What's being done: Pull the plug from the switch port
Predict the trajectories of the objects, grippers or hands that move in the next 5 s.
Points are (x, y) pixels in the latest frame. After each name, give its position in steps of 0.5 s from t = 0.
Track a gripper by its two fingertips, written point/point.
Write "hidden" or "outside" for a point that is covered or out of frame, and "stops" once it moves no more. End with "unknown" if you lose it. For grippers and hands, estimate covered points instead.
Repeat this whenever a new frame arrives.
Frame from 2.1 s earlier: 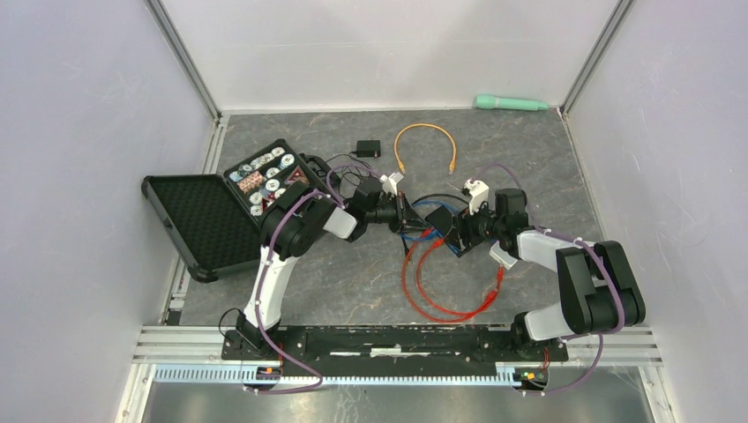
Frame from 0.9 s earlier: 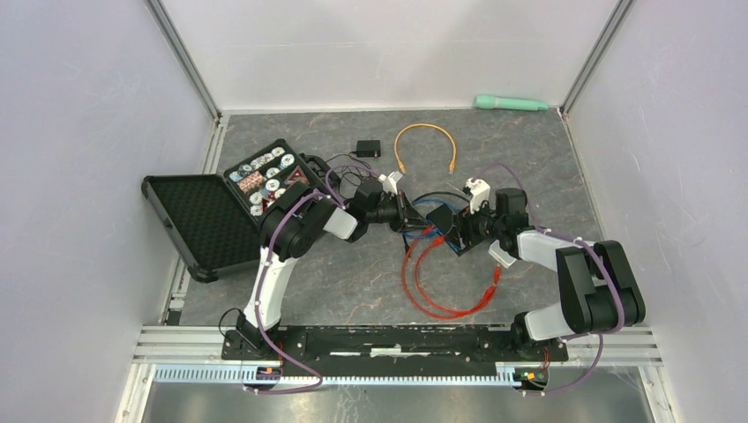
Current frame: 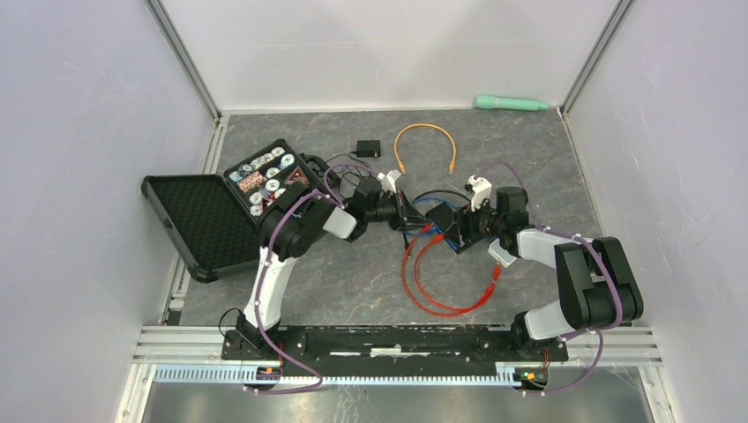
black network switch: (452, 227) (452, 227) (453, 224) (460, 215) (459, 215) (460, 213) stops
red ethernet cable: (443, 272) (445, 276) (446, 276) (445, 267) (445, 266) (445, 266) (447, 270) (438, 267) (409, 260) (393, 231) (395, 180)
red ethernet cable: (457, 273) (458, 275) (458, 271) (459, 263) (459, 263) (462, 261) (467, 258) stops
blue ethernet cable: (438, 216) (438, 216) (439, 215) (444, 205) stops
black ethernet cable: (438, 213) (439, 213) (439, 212) (442, 198) (442, 197) (444, 193) stops
robot's left gripper: (430, 224)/(430, 224) (427, 228)/(427, 228) (421, 226)/(422, 226) (417, 220)/(424, 217) (409, 208)/(420, 216) (399, 251)/(395, 275) (408, 272)/(400, 289) (405, 284)/(405, 285) (389, 285)/(389, 285) (359, 285)/(359, 285) (379, 190)/(379, 190)
robot's right gripper: (446, 232)/(462, 224) (447, 232)/(463, 221) (449, 230)/(464, 221) (454, 220)/(471, 211) (453, 220)/(469, 210) (455, 219)/(471, 209) (462, 217)/(478, 209) stops

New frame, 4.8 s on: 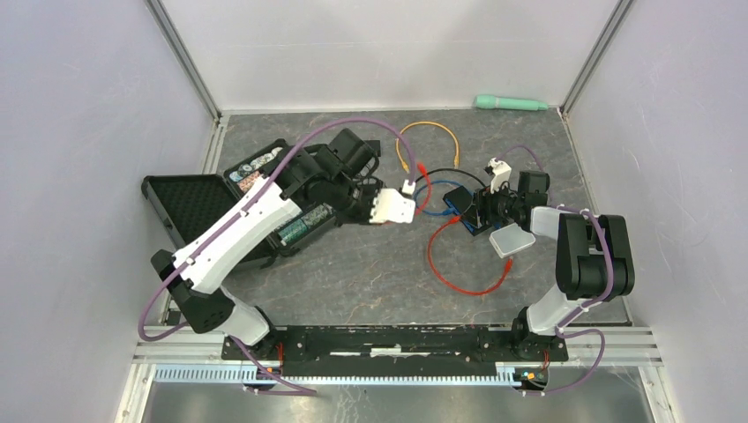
black network switch: (466, 210) (466, 218) (465, 222) (465, 221) (463, 223) (450, 228) (442, 228) stops
red ethernet cable: (389, 196) (407, 147) (423, 133) (426, 140) stops
red ethernet cable: (470, 257) (471, 264) (472, 268) (472, 268) (472, 271) (464, 276) (458, 277) stops
blue ethernet cable: (448, 201) (445, 207) (444, 210) (444, 210) (443, 214) (434, 223) (429, 227) stops
black ethernet cable: (449, 188) (446, 191) (445, 192) (445, 192) (444, 192) (436, 199) (431, 204) stops
robot's left gripper: (371, 223)/(371, 223) (417, 131)/(417, 131) (430, 148)/(430, 148) (435, 153)/(440, 172) (402, 140)/(420, 161) (390, 213)/(405, 224) (412, 228)/(422, 232) (420, 237)/(429, 237) (428, 234)/(433, 232) stops
robot's right gripper: (463, 215)/(478, 208) (462, 223)/(477, 215) (462, 228)/(476, 220) (462, 228)/(476, 219) (462, 226)/(476, 217) (447, 235)/(460, 223) (440, 236)/(451, 223) stops

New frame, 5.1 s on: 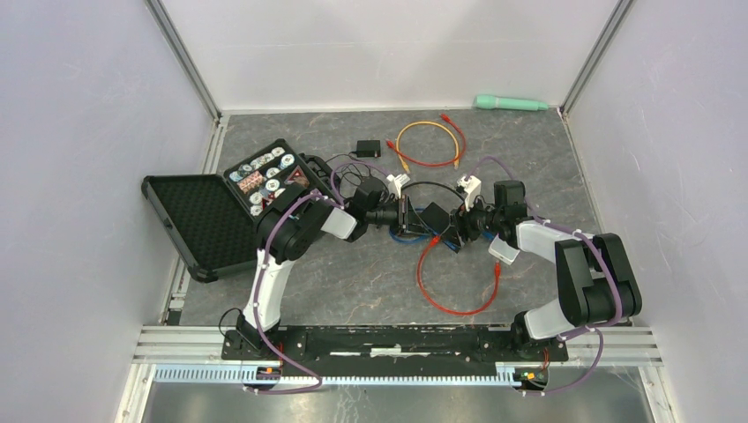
black network switch: (442, 227) (442, 227) (443, 229) (445, 229) (447, 226) (451, 222) (457, 217) (456, 219) (442, 232) (437, 238) (438, 238)
robot's left gripper: (430, 233)/(431, 233) (431, 233)/(432, 232) (431, 237)/(432, 236) (432, 237)/(433, 236) (431, 233)/(432, 233) (430, 237)/(430, 237) (421, 232)/(422, 233) (409, 238)/(417, 245) (393, 230)/(403, 240) (383, 225)/(394, 236) (382, 224)/(394, 235)
robot's right gripper: (440, 235)/(452, 222) (441, 235)/(453, 221) (442, 237)/(454, 223) (442, 238)/(455, 225) (447, 233)/(461, 220) (450, 230)/(464, 217) (455, 222)/(468, 206) (457, 230)/(468, 214) (440, 240)/(451, 224) (435, 249)/(447, 231) (441, 255)/(455, 231)

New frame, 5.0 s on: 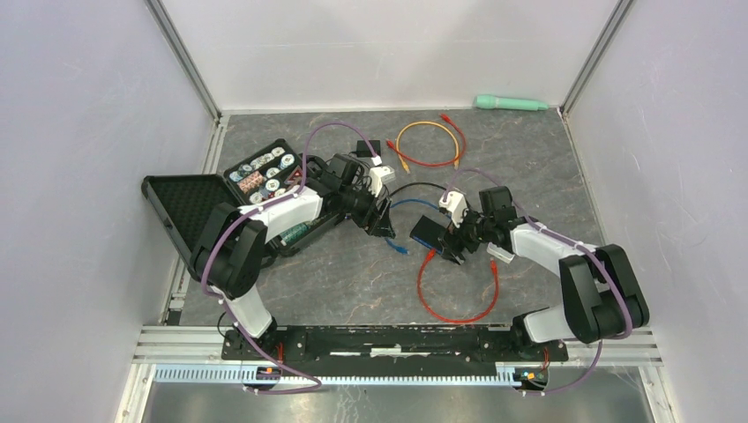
robot's left gripper: (382, 224)/(394, 235) (380, 222)/(392, 233) (364, 205)/(382, 220) (358, 195)/(378, 208) (364, 201)/(383, 214) (372, 213)/(389, 226) (399, 236)/(413, 249) (414, 243)/(425, 248) (416, 249)/(426, 250) (423, 252)/(430, 251) (426, 250)/(432, 248)
robot's right gripper: (442, 255)/(455, 231) (450, 249)/(465, 222) (469, 230)/(490, 202) (456, 250)/(471, 222) (450, 263)/(463, 236) (448, 264)/(460, 240) (447, 258)/(457, 239) (445, 258)/(456, 239) stops

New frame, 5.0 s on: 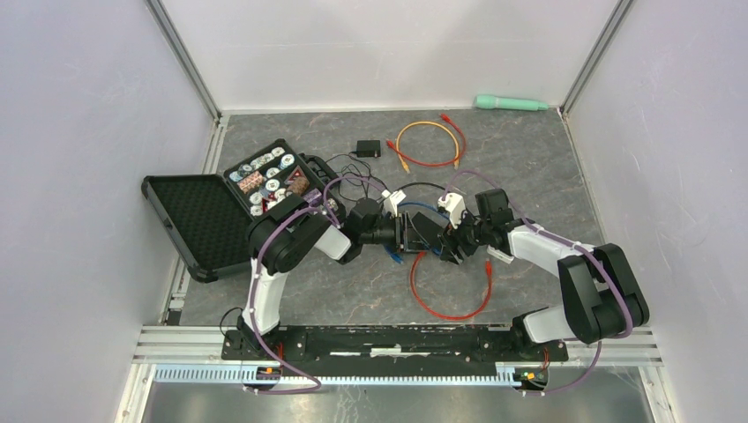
red ethernet cable: (451, 285) (451, 285) (451, 284) (451, 284) (451, 282) (451, 280) (451, 279) (450, 281) (442, 277) (414, 244) (419, 230)
robot's left gripper: (426, 250)/(432, 248) (428, 251)/(430, 250) (428, 251)/(431, 250) (430, 249)/(430, 249) (430, 246)/(431, 246) (430, 244)/(431, 244) (430, 243)/(430, 243) (428, 247)/(429, 247) (433, 238)/(433, 238) (418, 203)/(418, 203) (422, 180)/(422, 180)
robot's right gripper: (441, 255)/(452, 239) (441, 254)/(452, 238) (441, 253)/(452, 237) (440, 253)/(451, 237) (440, 251)/(452, 235) (442, 249)/(454, 233) (442, 241)/(456, 227) (447, 246)/(460, 230) (448, 245)/(460, 229) (450, 244)/(464, 225) (461, 226)/(478, 202)

